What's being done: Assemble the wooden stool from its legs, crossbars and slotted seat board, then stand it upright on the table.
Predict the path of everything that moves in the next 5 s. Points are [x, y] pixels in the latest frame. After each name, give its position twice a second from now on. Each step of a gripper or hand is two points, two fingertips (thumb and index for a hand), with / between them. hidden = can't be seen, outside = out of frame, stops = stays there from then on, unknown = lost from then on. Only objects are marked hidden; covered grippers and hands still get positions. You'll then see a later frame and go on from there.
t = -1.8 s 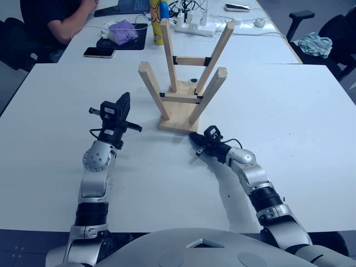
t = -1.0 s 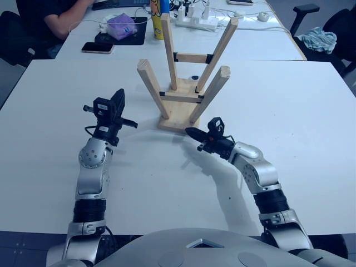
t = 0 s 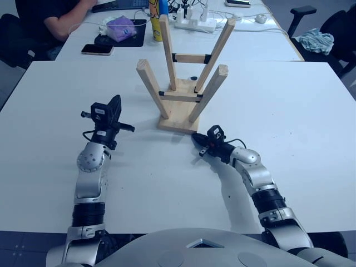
wooden stool: [184, 85] [186, 85] [186, 86] [186, 88] [186, 90] [185, 89] [186, 86] [181, 87] [178, 88] [172, 89] [171, 90]
left gripper: [117, 95]/[120, 95] [122, 92]/[125, 93] [148, 79]/[150, 80] [154, 89]/[156, 90] [136, 85]/[138, 86] [131, 81]/[134, 82] [123, 88]/[126, 88] [141, 92]/[144, 92] [122, 109]/[125, 109] [116, 113]/[119, 113] [128, 119]/[130, 120]
right gripper: [191, 135]/[192, 133] [196, 142]/[197, 139] [209, 105]/[211, 103] [210, 105]/[212, 103] [236, 94]/[238, 93] [239, 80]/[242, 79] [246, 82]/[249, 81] [219, 92]/[221, 91] [193, 98]/[195, 96] [173, 118]/[174, 116] [175, 104]/[176, 102]

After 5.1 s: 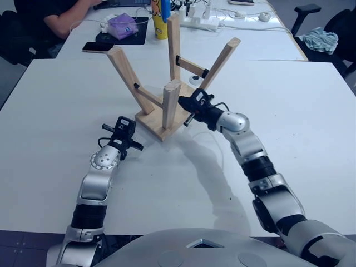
wooden stool: [171, 90] [179, 94] [194, 107] [212, 119] [215, 120] [214, 119] [209, 118] [198, 115] [192, 111] stops
left gripper: [131, 121]/[133, 122] [141, 120]/[144, 121] [144, 124]/[146, 126] [137, 136]/[139, 138] [139, 141]/[141, 142] [144, 143]/[146, 144] [150, 142]/[153, 143] [155, 140]/[158, 141] [151, 135]/[153, 136] [142, 138]/[145, 139] [143, 145]/[145, 146]
right gripper: [176, 100]/[178, 97] [164, 109]/[165, 106] [175, 127]/[176, 125] [184, 142]/[185, 140] [197, 160]/[199, 158] [214, 174]/[216, 172] [228, 165]/[230, 163] [228, 151]/[229, 149] [224, 144]/[226, 141] [229, 143]/[231, 141] [225, 147]/[227, 145]

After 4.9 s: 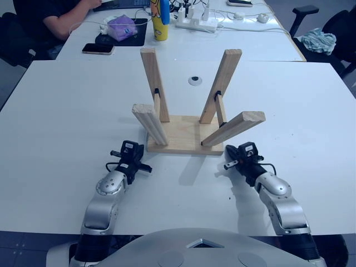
wooden stool: [191, 111] [194, 112] [193, 102] [192, 92] [188, 106] [184, 106] [184, 106] [185, 105] [190, 102] [192, 90] [194, 77]
left gripper: [141, 145]/[144, 146] [147, 146]/[150, 148] [144, 136]/[146, 137] [143, 119]/[145, 121] [140, 115]/[143, 117] [123, 117]/[126, 118] [135, 129]/[137, 130] [140, 134]/[143, 135] [141, 130]/[143, 132] [141, 116]/[143, 117] [140, 100]/[143, 101]
right gripper: [225, 147]/[228, 145] [225, 147]/[227, 145] [226, 139]/[228, 137] [233, 126]/[235, 124] [234, 116]/[236, 114] [247, 119]/[249, 117] [228, 128]/[230, 127] [219, 135]/[222, 133] [220, 138]/[223, 135] [226, 125]/[229, 123] [233, 109]/[235, 107]
person's hand: [97, 1]/[102, 2] [97, 1]/[101, 1] outside outside outside outside outside outside [104, 1]/[109, 4] stops

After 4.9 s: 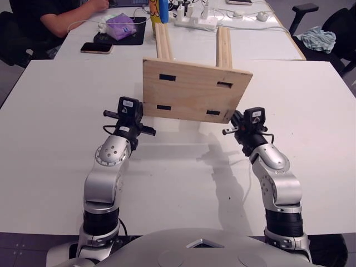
wooden stool: [194, 78] [193, 70] [192, 62] [169, 61] [159, 68] [158, 80] [160, 82] [173, 96] [185, 110] [189, 117] [188, 119]
left gripper: [140, 102]/[143, 103] [138, 90]/[141, 91] [135, 78]/[139, 79] [160, 63]/[163, 65] [157, 60]/[160, 62] [132, 69]/[135, 70] [103, 92]/[106, 93] [119, 110]/[121, 111] [135, 127]/[137, 129] [141, 138]/[143, 139] [141, 144]/[143, 145]
right gripper: [231, 112]/[234, 110] [238, 95]/[241, 93] [244, 77]/[247, 75] [230, 63]/[233, 62] [212, 83]/[215, 81] [196, 114]/[198, 113] [201, 111]/[203, 109] [214, 122]/[217, 120] [228, 133]/[230, 131] [231, 141]/[233, 139] [227, 147]/[229, 145]
person's hand: [104, 1]/[108, 4] [106, 1]/[111, 4] [108, 1]/[113, 3] stops

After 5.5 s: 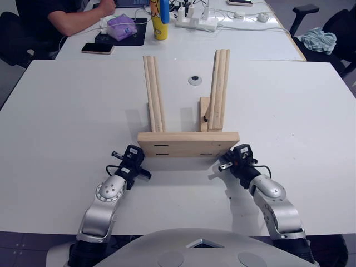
wooden stool: [187, 121] [186, 105] [181, 87] [177, 82] [171, 80] [168, 80] [169, 80] [169, 80] [169, 68] [169, 53] [168, 48]
left gripper: [141, 150]/[143, 151] [136, 127]/[139, 129] [129, 101]/[132, 102] [120, 78]/[123, 80] [118, 76]/[121, 78] [99, 78]/[102, 78] [76, 68]/[80, 69] [113, 113]/[115, 115] [143, 128]/[144, 130] [150, 104]/[151, 106] [156, 95]/[157, 97]
right gripper: [223, 153]/[225, 151] [226, 135]/[229, 133] [229, 108]/[231, 106] [231, 80]/[234, 78] [227, 75]/[230, 73] [241, 89]/[243, 87] [239, 100]/[242, 99] [206, 122]/[207, 120] [190, 121]/[191, 119] [188, 107]/[189, 105] [186, 104]/[187, 102]
person's hand: [110, 1]/[115, 4] [110, 1]/[115, 4] [110, 1]/[115, 4] [110, 1]/[115, 4] [110, 1]/[115, 4] [110, 1]/[115, 4] [111, 1]/[116, 4] [107, 4]/[111, 3] [109, 12]/[114, 9] [114, 18]/[120, 15] [112, 17]/[118, 14]

